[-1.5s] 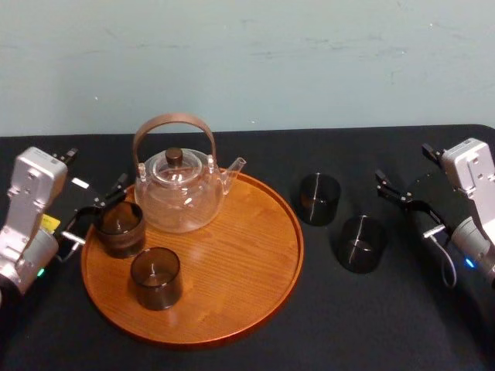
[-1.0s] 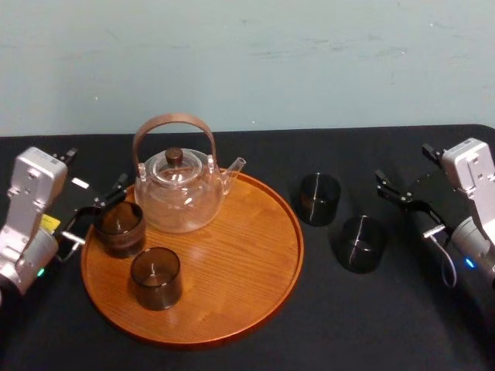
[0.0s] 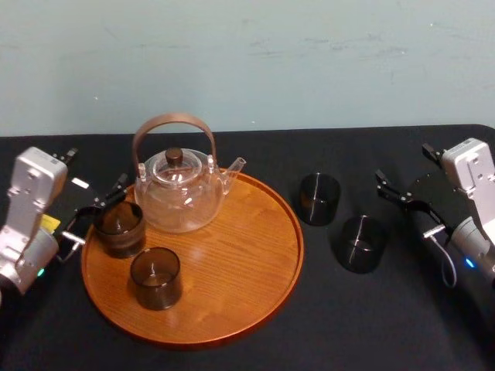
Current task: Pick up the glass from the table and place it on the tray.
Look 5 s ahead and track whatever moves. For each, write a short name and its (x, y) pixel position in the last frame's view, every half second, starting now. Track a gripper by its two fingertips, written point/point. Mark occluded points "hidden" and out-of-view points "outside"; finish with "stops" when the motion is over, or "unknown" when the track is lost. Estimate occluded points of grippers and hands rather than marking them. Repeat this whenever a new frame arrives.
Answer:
robot's right gripper: (381, 170)/(424, 147) (367, 176)/(410, 153) (348, 214)/(390, 185) (349, 242)/(389, 215) (358, 247)/(398, 223) (352, 255)/(391, 232) (351, 253)/(389, 231) (339, 239)/(375, 217) (335, 237)/(371, 216) stops

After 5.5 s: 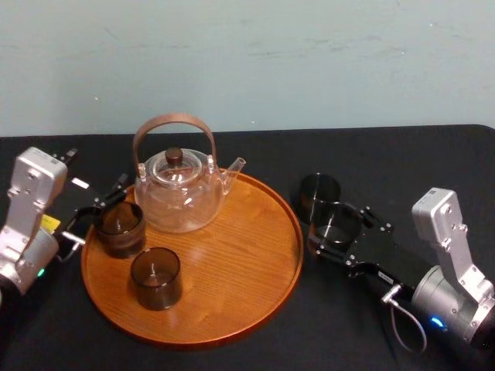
smoked glass cup: (335, 232) (306, 239) (269, 247) (238, 254) (221, 268) (217, 276) stops
robot's right gripper: (310, 234)/(342, 207) (283, 243)/(314, 213) (244, 253)/(273, 220) (213, 261)/(241, 227) (197, 277)/(223, 242) (194, 285)/(220, 250) (194, 285)/(221, 249) (194, 285)/(222, 245) (201, 269)/(231, 227) (227, 259)/(259, 218) (272, 244)/(307, 208)

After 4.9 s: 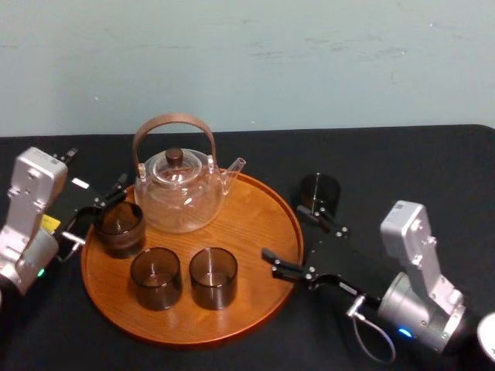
robot's right gripper: (264, 246)/(298, 210) (302, 238)/(338, 207) (325, 232)/(363, 207) (338, 213)/(375, 194) (323, 207)/(359, 187) (313, 203)/(348, 183) (305, 195)/(339, 175) (298, 194)/(331, 174) stops

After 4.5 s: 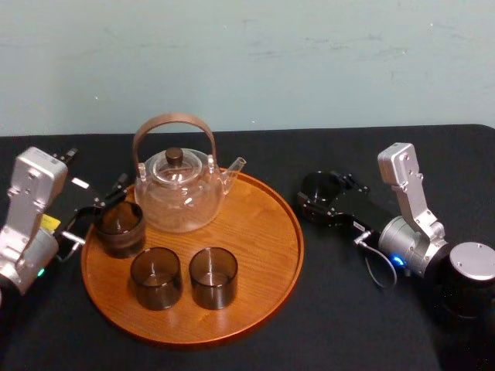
smoked glass cup: (319, 198) (320, 194) (320, 190) (317, 188) (308, 188) (298, 190) (279, 198) (265, 206) (259, 209) (256, 213) (255, 216)
robot's right gripper: (301, 193)/(330, 175) (301, 193)/(330, 175) (301, 188)/(331, 170) (297, 183)/(327, 162) (289, 184)/(319, 161) (277, 189)/(307, 165) (258, 198)/(287, 172) (245, 205)/(272, 179) (238, 209)/(265, 183) (235, 213)/(261, 187) (235, 216)/(261, 190)

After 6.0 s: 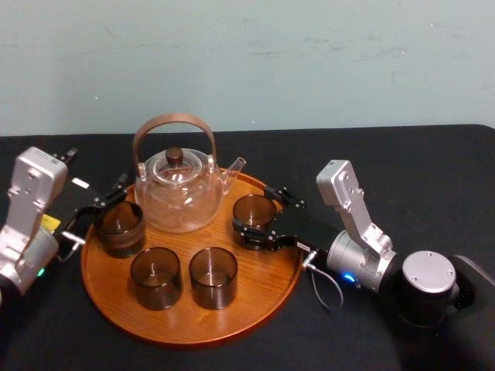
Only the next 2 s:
robot's right gripper: (234, 219)/(264, 190) (240, 207)/(270, 178) (285, 177)/(319, 149) (348, 175)/(387, 153) (362, 173)/(403, 153)

